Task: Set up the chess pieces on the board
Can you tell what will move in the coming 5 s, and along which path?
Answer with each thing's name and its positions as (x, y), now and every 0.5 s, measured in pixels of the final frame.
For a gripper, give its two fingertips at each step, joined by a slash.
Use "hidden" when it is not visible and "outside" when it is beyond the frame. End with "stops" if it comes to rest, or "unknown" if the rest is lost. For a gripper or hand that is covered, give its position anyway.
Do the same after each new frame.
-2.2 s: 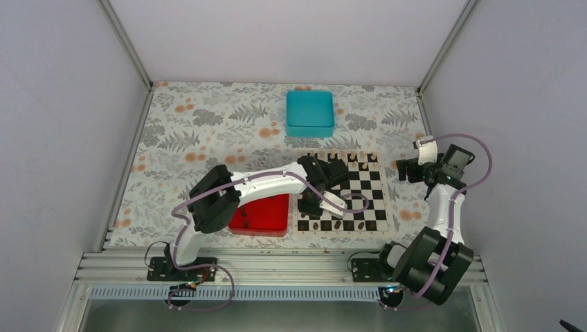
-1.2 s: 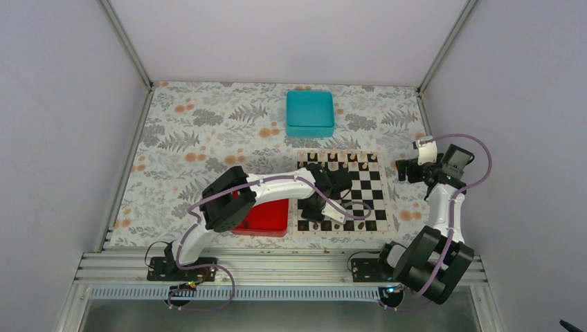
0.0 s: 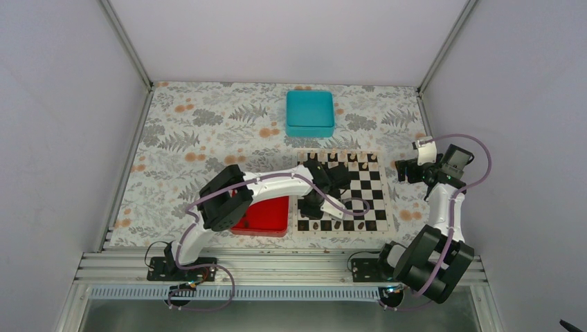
robot's left gripper: (316, 213)/(315, 214) (316, 212)/(315, 214) (317, 210)/(316, 215) (318, 207)/(316, 213) (283, 171)/(282, 180) (271, 183)/(272, 190) (274, 188)/(274, 195) (273, 192)/(273, 198) (273, 194)/(273, 196) (308, 183)/(307, 185) (325, 206)/(325, 209)

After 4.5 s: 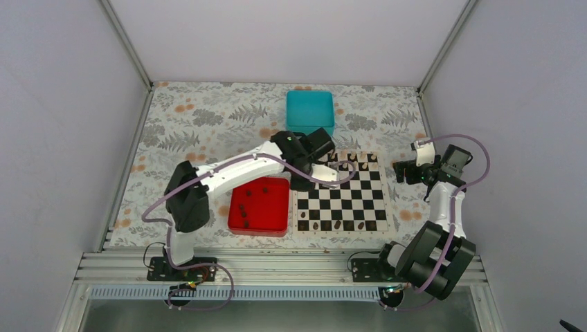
robot's left gripper: (310, 183)/(310, 185) (325, 206)/(325, 209) (329, 213)/(328, 216) (328, 216)/(327, 219) (328, 215)/(327, 218) (327, 214)/(325, 218) (325, 205)/(322, 213) (288, 167)/(288, 178) (269, 177)/(270, 187) stops

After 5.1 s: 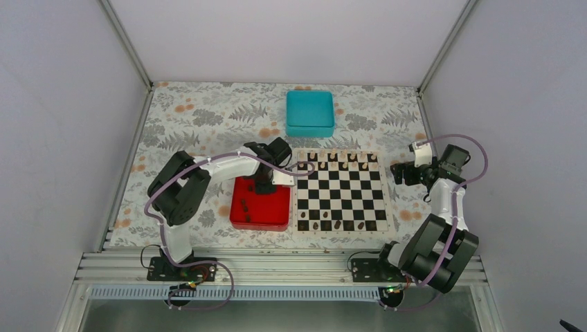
robot's left gripper: (267, 183)/(268, 191) (269, 185)/(269, 187) (307, 169)/(307, 171) (338, 199)/(337, 200) (339, 208)/(338, 210) (339, 213)/(338, 215) (339, 213)/(338, 216) (337, 210)/(334, 217) (300, 154)/(298, 168) (258, 175)/(259, 187) (255, 172)/(256, 183)

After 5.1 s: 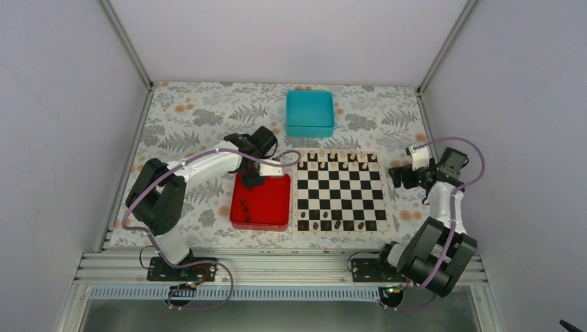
robot's left gripper: (255, 173)/(256, 184) (252, 177)/(253, 188) (251, 180)/(253, 191) (249, 182)/(251, 192) (252, 186)/(252, 189) (276, 163)/(276, 166) (344, 175)/(343, 178) (356, 202)/(355, 205) (351, 209)/(350, 212) (350, 213)/(349, 215) (350, 213)/(348, 216)

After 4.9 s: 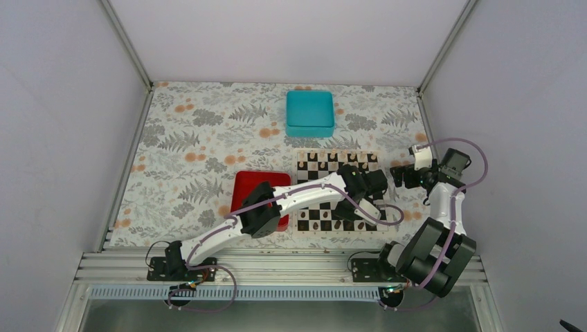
robot's left gripper: (350, 213)/(349, 216) (350, 215)/(349, 219) (349, 216)/(347, 221) (350, 212)/(346, 219) (350, 209)/(347, 216) (352, 205)/(349, 212) (325, 164)/(323, 175) (255, 188)/(254, 198) (244, 193)/(245, 202) stops

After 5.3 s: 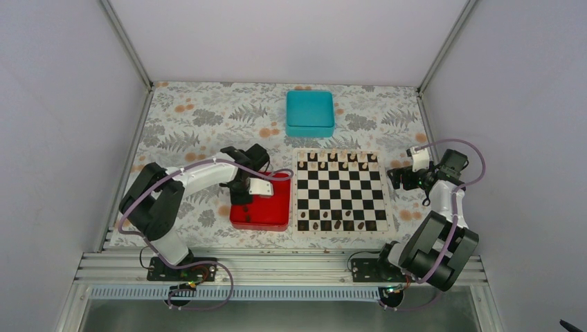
robot's left gripper: (243, 196)/(243, 202) (245, 199)/(245, 202) (255, 178)/(255, 180) (335, 175)/(334, 177) (359, 204)/(358, 207) (363, 209)/(362, 211) (363, 211)/(362, 213) (360, 215)/(360, 217) (360, 215)/(359, 218) (360, 214)/(359, 218) (364, 207)/(361, 213)
robot's right gripper: (388, 172)/(413, 167) (388, 172)/(413, 167) (389, 171)/(414, 166) (402, 170)/(430, 168) (415, 171)/(443, 172) stops

